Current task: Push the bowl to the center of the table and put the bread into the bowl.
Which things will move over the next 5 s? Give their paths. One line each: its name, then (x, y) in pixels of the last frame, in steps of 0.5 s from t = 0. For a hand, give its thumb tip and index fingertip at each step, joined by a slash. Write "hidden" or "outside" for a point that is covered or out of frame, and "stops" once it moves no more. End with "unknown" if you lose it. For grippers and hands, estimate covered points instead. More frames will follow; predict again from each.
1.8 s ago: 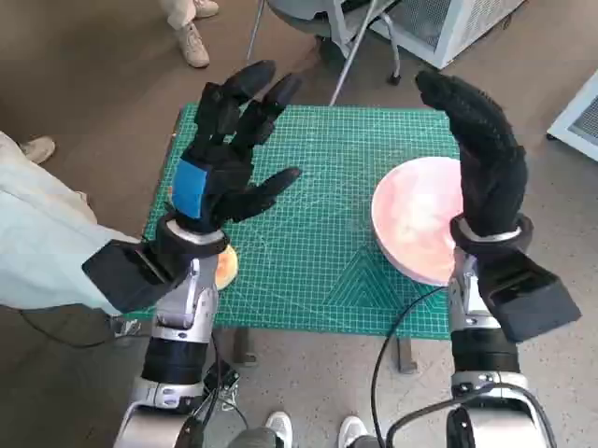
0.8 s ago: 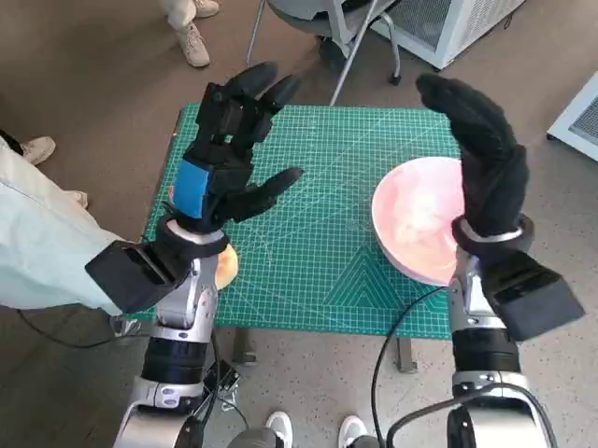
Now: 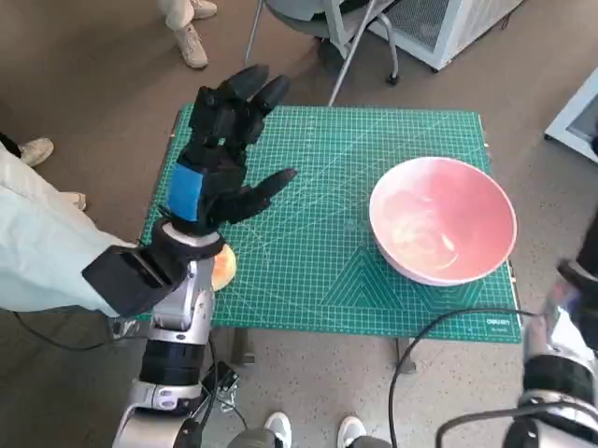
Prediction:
pink bowl: (444, 220) (444, 220) (430, 220) (413, 218) (383, 211) (363, 206) (347, 202) stops
hand on the left: (295, 172)/(287, 79) (295, 173)/(286, 83) (283, 174)/(273, 87) (270, 177)/(260, 91) (250, 189)/(239, 102) (223, 207)/(209, 120) (192, 218)/(176, 133) (177, 196)/(168, 115) (174, 180)/(176, 103) (189, 194)/(205, 127) (203, 206)/(230, 149)
hand on the right: outside (596, 201)/(577, 174) (562, 194)/(534, 175) (528, 185)/(493, 173) (509, 159)/(473, 151) (493, 137)/(454, 130) (485, 114)/(444, 107) (498, 116)/(425, 85) (506, 129)/(399, 75) (508, 156)/(395, 94) (510, 178)/(393, 110)

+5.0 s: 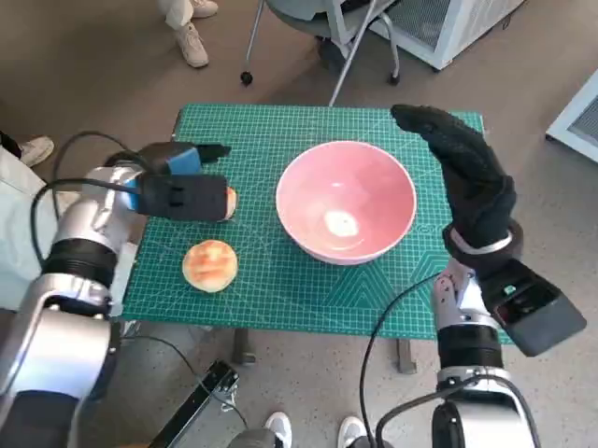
hand on the left: (203, 206)/(230, 149) (205, 208)/(231, 169) (210, 201)/(234, 177) (224, 157)/(248, 135) (238, 112)/(261, 94) (304, 127)/(331, 114) (299, 148)/(330, 127) (239, 166)/(272, 123) (178, 183)/(214, 119) (164, 192)/(197, 123) (179, 204)/(217, 142)
hand on the right: (510, 178)/(393, 110) (517, 180)/(403, 110) (521, 182)/(409, 110) (517, 183)/(404, 112) (513, 184)/(399, 114) (510, 188)/(397, 119) (513, 194)/(402, 124) (521, 201)/(411, 128) (529, 207)/(420, 132) stops

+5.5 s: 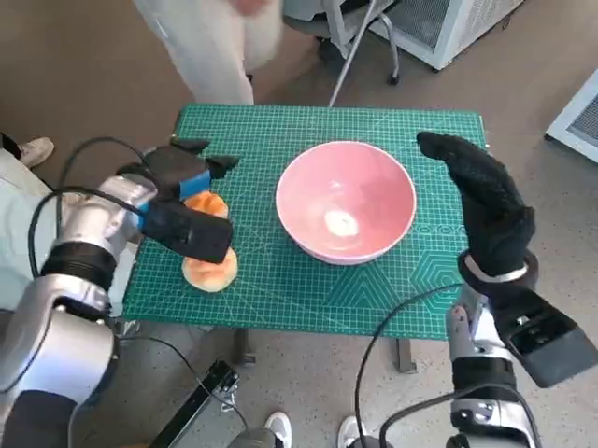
long striped bread: (202, 203) (202, 203) (202, 203) (205, 204) (208, 204) (215, 187) (235, 140) (292, 112) (355, 154) (353, 195) (351, 210)
hand on the left: (194, 217)/(237, 161) (193, 221)/(230, 175) (194, 223)/(231, 185) (197, 223)/(234, 191) (200, 221)/(235, 194) (206, 207)/(237, 176) (228, 168)/(259, 122) (290, 145)/(324, 95) (344, 185)/(389, 147) (329, 199)/(381, 153) (299, 200)/(350, 126)
hand on the right: (532, 209)/(420, 136) (538, 213)/(428, 138) (539, 217)/(430, 139) (542, 221)/(432, 140) (544, 223)/(434, 142) (541, 222)/(431, 141) (533, 216)/(423, 140) (525, 212)/(415, 140) (528, 212)/(414, 141) (535, 218)/(424, 141) (537, 220)/(429, 142)

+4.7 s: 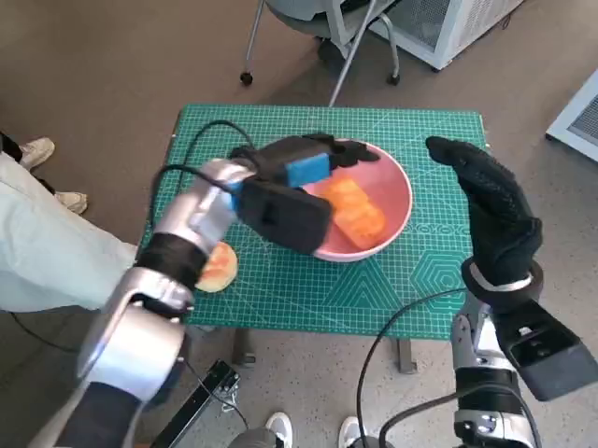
round bread bun: (211, 264) (211, 264) (211, 264) (211, 264) (214, 264) (217, 255) (212, 215) (232, 153) (323, 165) (333, 209) (320, 213)
hand on the left: (322, 205)/(378, 156) (284, 197)/(332, 106) (206, 237)/(244, 147) (203, 266)/(239, 186) (205, 281)/(248, 217) (213, 277)/(255, 228) (213, 240)/(244, 195) (235, 181)/(264, 132) (323, 192)/(361, 148) (329, 239)/(377, 183) (343, 190)/(313, 110)
hand on the right: (538, 220)/(428, 141) (535, 220)/(429, 142) (528, 215)/(421, 140) (525, 207)/(415, 139) (523, 203)/(411, 139) (524, 204)/(410, 139) (527, 208)/(415, 140) (522, 204)/(413, 138) (517, 204)/(406, 139) (528, 203)/(415, 136) (547, 203)/(434, 131)

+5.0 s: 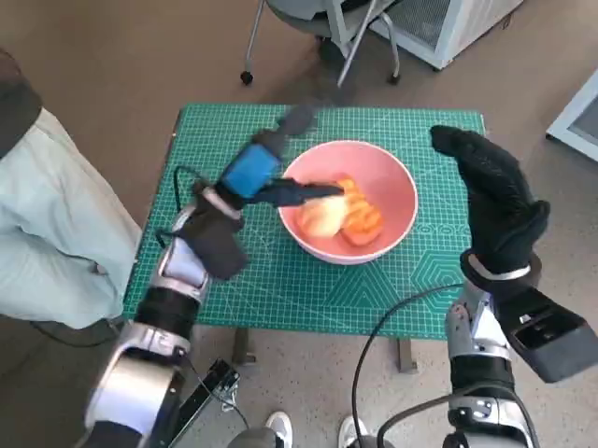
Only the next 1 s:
round bread bun: (320, 213) (326, 222) (332, 226)
hand on the left: (343, 190)/(313, 110) (299, 167)/(282, 76) (282, 165)/(272, 78)
hand on the right: (547, 203)/(434, 131) (556, 170)/(445, 92) (553, 132)/(436, 59)

